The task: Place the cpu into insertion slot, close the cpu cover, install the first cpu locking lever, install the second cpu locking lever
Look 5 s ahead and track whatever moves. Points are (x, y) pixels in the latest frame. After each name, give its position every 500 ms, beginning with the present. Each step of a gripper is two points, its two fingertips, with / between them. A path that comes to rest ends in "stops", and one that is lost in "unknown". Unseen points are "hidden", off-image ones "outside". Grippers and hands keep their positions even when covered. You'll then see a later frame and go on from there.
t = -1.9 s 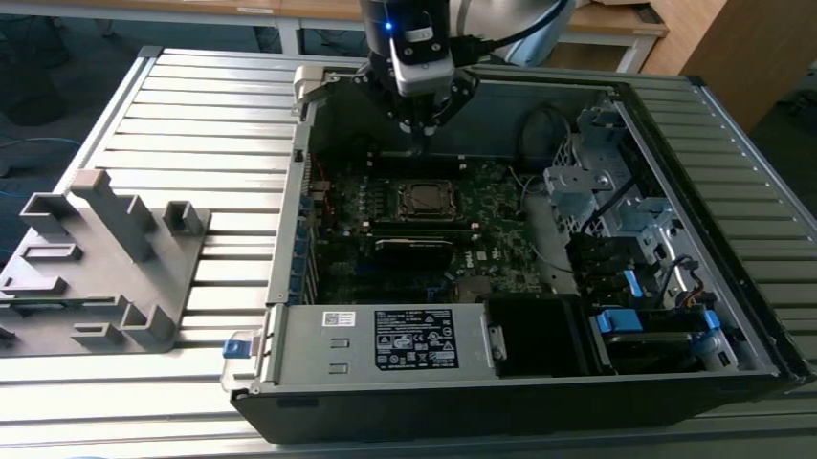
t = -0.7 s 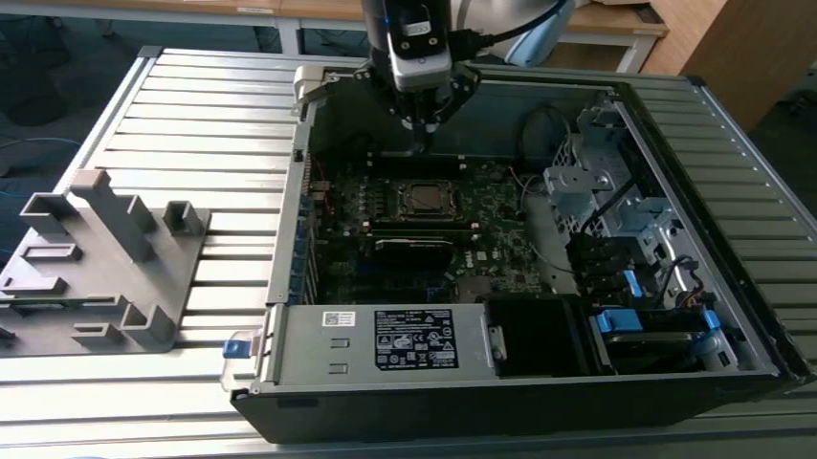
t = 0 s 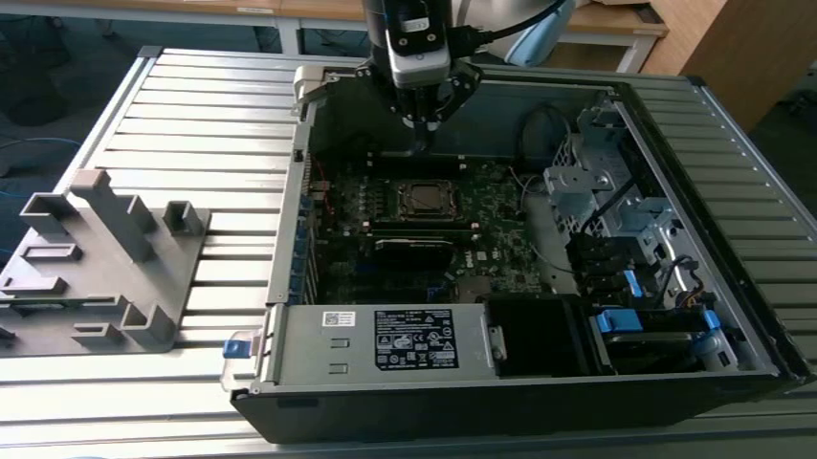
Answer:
gripper: (429, 153)/(428, 153) (428, 153)/(428, 153) (427, 153)/(426, 153) (423, 154)/(423, 154) (417, 155)/(417, 155) (413, 156)/(413, 156) (413, 156)/(412, 156) (406, 157)/(406, 157) stops

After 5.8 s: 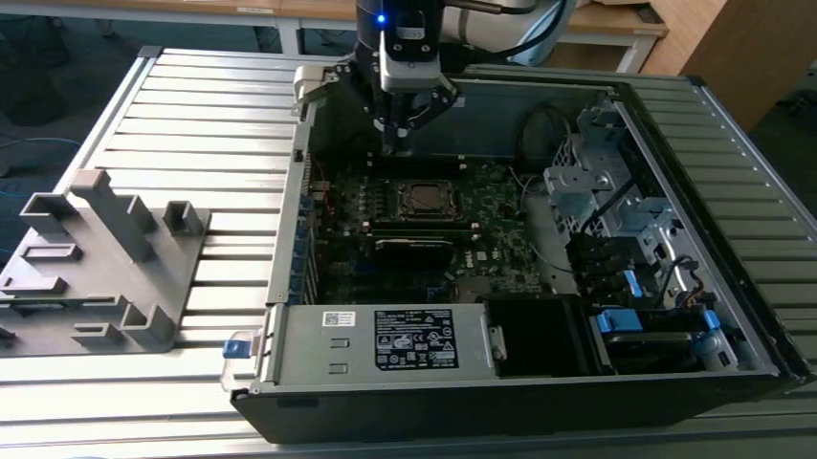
gripper: (398, 159)/(398, 159) (397, 159)/(396, 159) (395, 159)/(394, 159) (383, 160)/(382, 160) (375, 159)/(375, 159) (375, 159)/(375, 158) (377, 157)/(376, 157) (380, 155)/(380, 155) (387, 156)/(386, 156) (393, 157)/(392, 157) (393, 157)/(393, 157)

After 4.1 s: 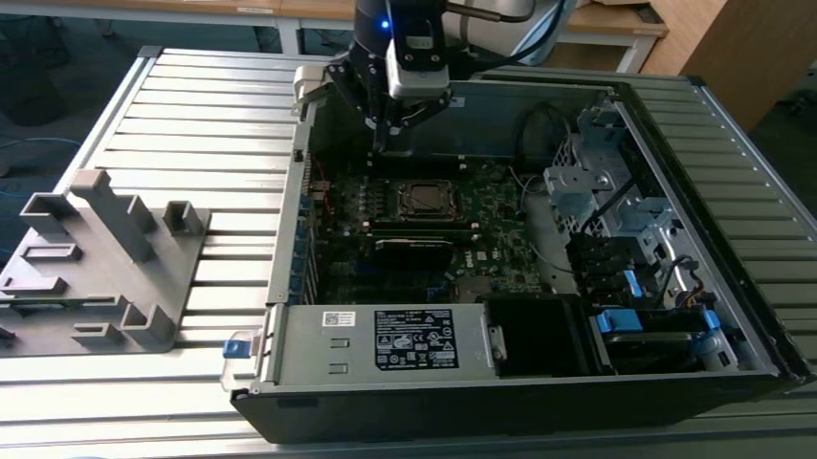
metal cpu locking lever: (389, 167) (390, 167) (391, 166) (392, 166) (393, 166) (394, 166) (397, 165) (402, 164) (407, 165) stops
gripper: (388, 156)/(388, 156) (393, 157)/(393, 157) (393, 157)/(393, 157) (393, 157)/(393, 157) (394, 158)/(393, 158) (394, 158)/(393, 158) (398, 158)/(398, 158) (410, 158)/(409, 158) (418, 159)/(418, 159) stops

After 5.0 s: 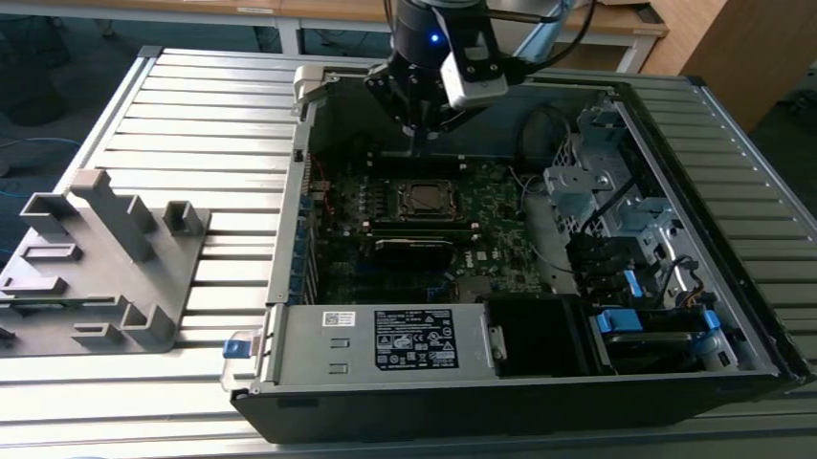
gripper: (422, 159)/(421, 158) (423, 159)/(423, 159) (425, 161)/(424, 160) (426, 164)/(425, 164) (427, 166)/(427, 166) (427, 166)/(427, 166) (427, 169)/(427, 169) (427, 172)/(427, 172) (429, 175)/(429, 175) stops

